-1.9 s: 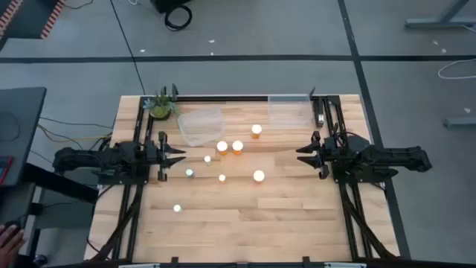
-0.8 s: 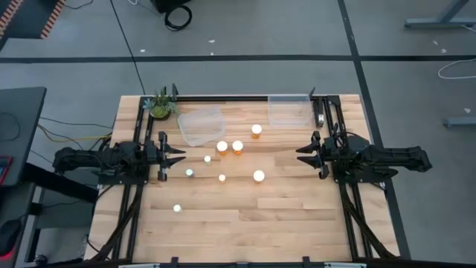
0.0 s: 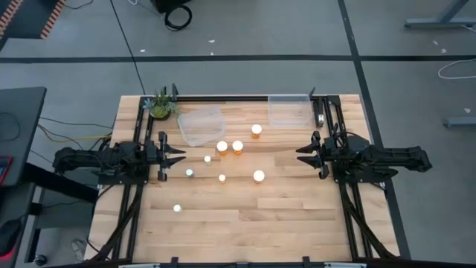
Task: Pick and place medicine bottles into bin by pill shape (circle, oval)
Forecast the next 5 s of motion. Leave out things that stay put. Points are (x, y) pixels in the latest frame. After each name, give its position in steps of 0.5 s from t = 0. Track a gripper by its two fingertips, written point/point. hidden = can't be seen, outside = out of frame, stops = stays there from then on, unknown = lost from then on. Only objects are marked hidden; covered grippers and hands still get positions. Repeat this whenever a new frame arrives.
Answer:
robot's left gripper: (186, 153)/(186, 157) (186, 153)/(186, 157) (186, 152)/(185, 157) (185, 155)/(185, 158) (188, 158)/(189, 162) (185, 162)/(188, 170) (180, 165)/(183, 176) (179, 170)/(183, 180) (186, 172)/(190, 181) (188, 170)/(192, 178) (189, 171)/(191, 176)

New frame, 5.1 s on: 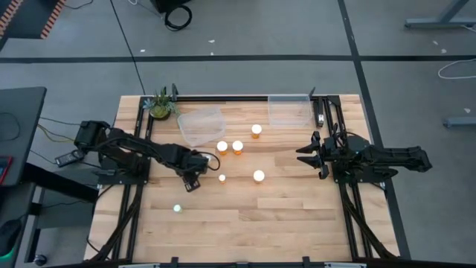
robot's left gripper: (190, 172)/(192, 176) (198, 163)/(200, 167) (203, 139)/(205, 143) (196, 123)/(199, 126) (195, 129)/(197, 132) (194, 127)/(198, 133) (197, 121)/(202, 128) (195, 121)/(198, 127) (194, 120)/(197, 126) (194, 120)/(197, 126) (196, 116)/(199, 122)

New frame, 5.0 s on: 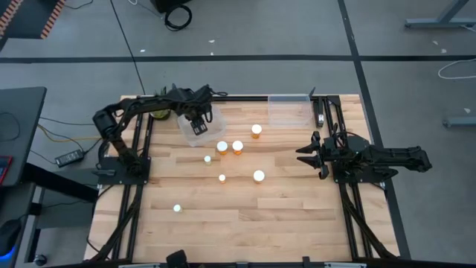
robot's left gripper: (196, 116)/(199, 122) (205, 130)/(207, 136) (207, 142)/(210, 151) (208, 147)/(212, 158) (211, 151)/(214, 162) (208, 154)/(211, 164) (208, 156)/(210, 162) (208, 153)/(209, 159) (212, 135)/(214, 141) (208, 116)/(210, 121) (205, 117)/(208, 121)

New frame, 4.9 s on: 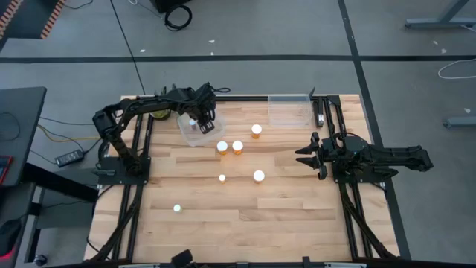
robot's left gripper: (204, 116)/(207, 121) (208, 116)/(212, 121) (208, 117)/(211, 122) (206, 118)/(210, 124) (208, 112)/(212, 121) (213, 121)/(216, 129) (218, 139)/(220, 148) (222, 153)/(224, 163) (230, 166)/(232, 177) (229, 175)/(230, 185) (225, 176)/(225, 186)

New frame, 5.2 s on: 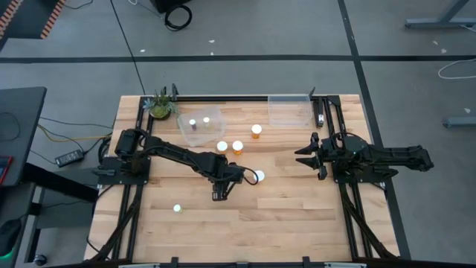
robot's left gripper: (223, 177)/(223, 185) (221, 178)/(222, 184) (217, 167)/(218, 173) (214, 147)/(215, 152) (213, 128)/(215, 132) (210, 125)/(211, 130) (201, 129)/(203, 134) (195, 134)/(197, 139) (194, 135)/(196, 140) (193, 132)/(196, 139) (201, 136)/(204, 143)

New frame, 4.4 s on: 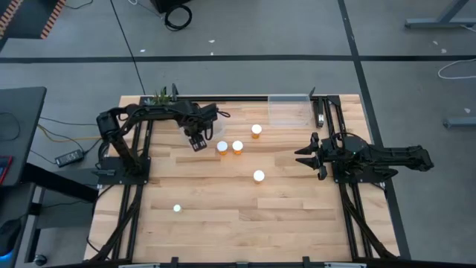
robot's left gripper: (193, 133)/(196, 140) (199, 130)/(202, 137) (204, 163)/(207, 170) (192, 184)/(196, 193) (168, 194)/(173, 201) (158, 203)/(164, 209) (163, 212)/(168, 218) (168, 210)/(176, 218) (172, 206)/(179, 215) (177, 206)/(183, 213) (179, 206)/(182, 210)

